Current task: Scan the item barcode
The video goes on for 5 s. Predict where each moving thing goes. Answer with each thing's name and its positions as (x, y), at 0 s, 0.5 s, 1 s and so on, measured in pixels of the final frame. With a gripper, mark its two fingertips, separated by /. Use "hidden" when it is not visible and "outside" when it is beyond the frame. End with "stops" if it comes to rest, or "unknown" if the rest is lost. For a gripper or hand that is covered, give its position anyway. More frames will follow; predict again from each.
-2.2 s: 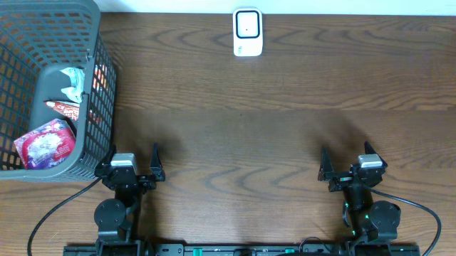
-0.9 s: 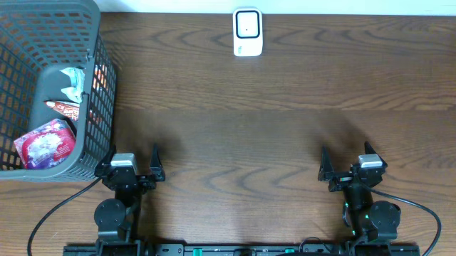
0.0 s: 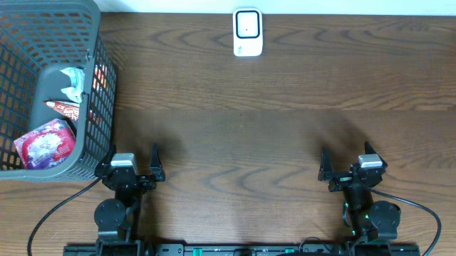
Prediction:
left gripper: (114, 144)/(155, 143) (114, 144)/(155, 143) (133, 138)/(173, 146) (129, 133)/(173, 151) (94, 75)/(146, 88) (53, 4)/(113, 9) (27, 20)/(60, 41) (39, 69)/(60, 84) (51, 120)/(73, 123) (51, 132)/(72, 134) (51, 139)/(71, 141)

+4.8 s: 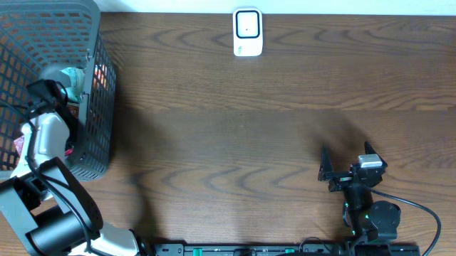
pink and purple packet: (45, 144) (44, 144) (52, 111) (65, 55) (146, 32) (235, 87) (244, 112) stops
left gripper: (51, 139)/(72, 141) (51, 139)/(69, 142) (55, 110)/(74, 111) (61, 60)/(83, 59) (139, 41)/(157, 38) (232, 84)/(247, 96) (244, 101)/(259, 111) (200, 63)/(237, 65) (132, 44)/(182, 45) (77, 24)/(130, 27) (22, 4)/(66, 19)

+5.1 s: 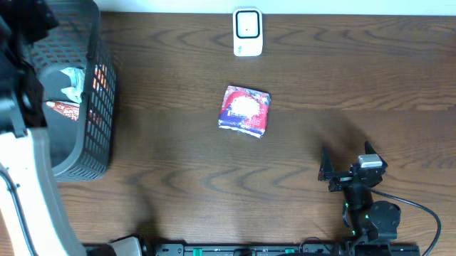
red-brown snack bar: (71, 111) (71, 111) (71, 111) (71, 111) (69, 113) (63, 113) (99, 96) (146, 75) (192, 54) (202, 101) (217, 120)
left gripper: (11, 0)/(53, 18) (21, 25)/(47, 50) (57, 75)/(76, 77) (63, 101)/(78, 98) (65, 108)/(76, 105) (62, 105)/(73, 101) (97, 88)/(109, 86) (143, 69)/(155, 69) (188, 50)/(200, 52) (198, 96)/(209, 98) (213, 116)/(223, 118)

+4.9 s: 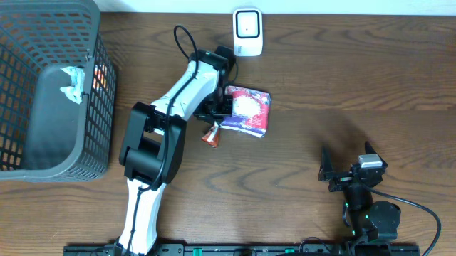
pink and purple packet: (246, 112) (264, 110) stops
red-brown snack bar: (213, 120) (231, 122) (229, 117) (227, 113) (225, 108) stops
left gripper: (209, 116)/(220, 118) (225, 117)/(236, 118) (224, 95)/(237, 100) (222, 72)/(237, 81) (221, 50)/(238, 63) (135, 32)/(156, 49) (49, 14)/(73, 35) (44, 37)/(65, 48) (59, 68)/(75, 67) (74, 91)/(85, 77) (74, 90)/(85, 81)

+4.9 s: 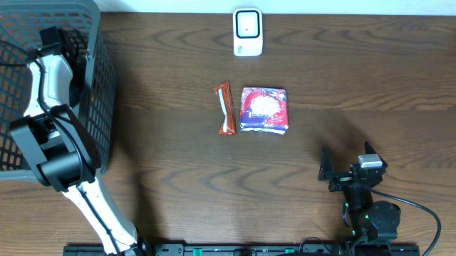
small orange packet: hidden (73, 101) (73, 100) (72, 101) (72, 101) (72, 101) (72, 100) hidden (96, 15) (179, 59) (229, 90)
left gripper: (75, 89)/(85, 80) (69, 95)/(81, 89) (58, 78)/(74, 75) (61, 84)/(79, 81) (64, 93)/(81, 91) (66, 98)/(81, 97) (66, 100)/(79, 99) (46, 46)/(63, 53) (84, 10)/(98, 23) (172, 52)/(181, 65) (223, 70)/(231, 85)

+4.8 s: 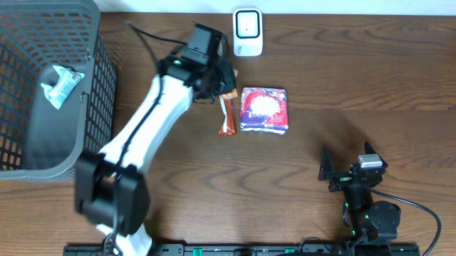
small orange packet: (228, 85) (231, 96) (234, 107) stops
light teal packet: (63, 87) (63, 87) (63, 87) (63, 87) (63, 87) (63, 87) (63, 87) (63, 87) (63, 87) (63, 87) (55, 67)
left gripper: (225, 77)/(232, 90) (220, 59)/(229, 78) (215, 41)/(227, 65) (133, 16)/(155, 37) (47, 6)/(75, 23) (1, 20)/(25, 34) (9, 33)/(34, 47) (27, 55)/(49, 60) (43, 74)/(64, 73) (54, 83)/(75, 82) (47, 65)/(67, 68)

